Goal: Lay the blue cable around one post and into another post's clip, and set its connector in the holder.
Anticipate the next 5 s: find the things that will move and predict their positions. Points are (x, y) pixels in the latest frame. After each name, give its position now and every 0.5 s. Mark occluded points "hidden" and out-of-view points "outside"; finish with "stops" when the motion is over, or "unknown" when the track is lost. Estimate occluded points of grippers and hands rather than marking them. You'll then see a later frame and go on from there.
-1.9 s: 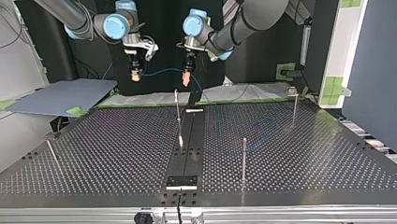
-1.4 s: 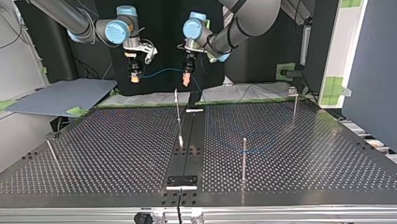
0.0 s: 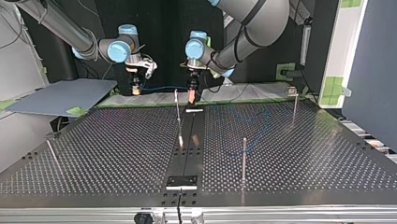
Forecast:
robot's left gripper: (192, 95) (194, 97) (196, 100) (195, 104) (194, 108) (196, 108) (199, 103) (195, 97) (190, 92) (188, 87) (185, 85)
robot's right gripper: (138, 89) (136, 90) (134, 91) (132, 91) (131, 94) (127, 98) (128, 96) stops

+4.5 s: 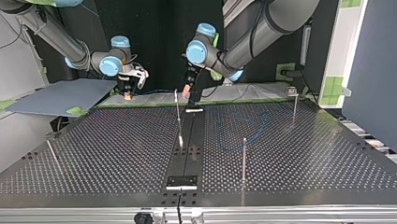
robot's left gripper: (188, 87) (185, 85) (181, 84) (180, 84) (180, 84) (180, 84) (182, 85) (197, 87) (219, 78) (220, 85) (233, 101)

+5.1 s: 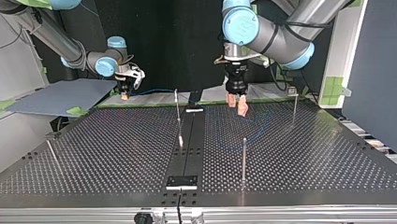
robot's left gripper: (237, 102) (256, 105) (274, 112) (268, 121) (271, 130) (263, 133) (264, 141) (281, 163) (285, 171) (284, 170) (270, 158)

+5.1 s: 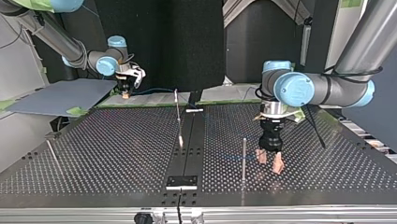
blue cable: (212, 132) (210, 132) (208, 132) (207, 132) (205, 130) (203, 128) stops
robot's left gripper: (269, 158) (271, 158) (272, 159) (274, 159) (276, 159) stops
robot's right gripper: (127, 93) (118, 97) (110, 103) (97, 123) (73, 131) (59, 118) (36, 128) (35, 129) (46, 128) (48, 128) (52, 129)

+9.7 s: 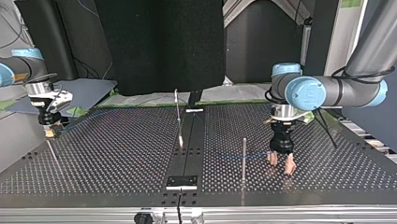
robot's left gripper: (281, 160) (279, 158) (272, 158) (266, 144) (265, 143) (283, 144) (304, 156) (276, 144) (270, 128) (275, 115) (278, 114)

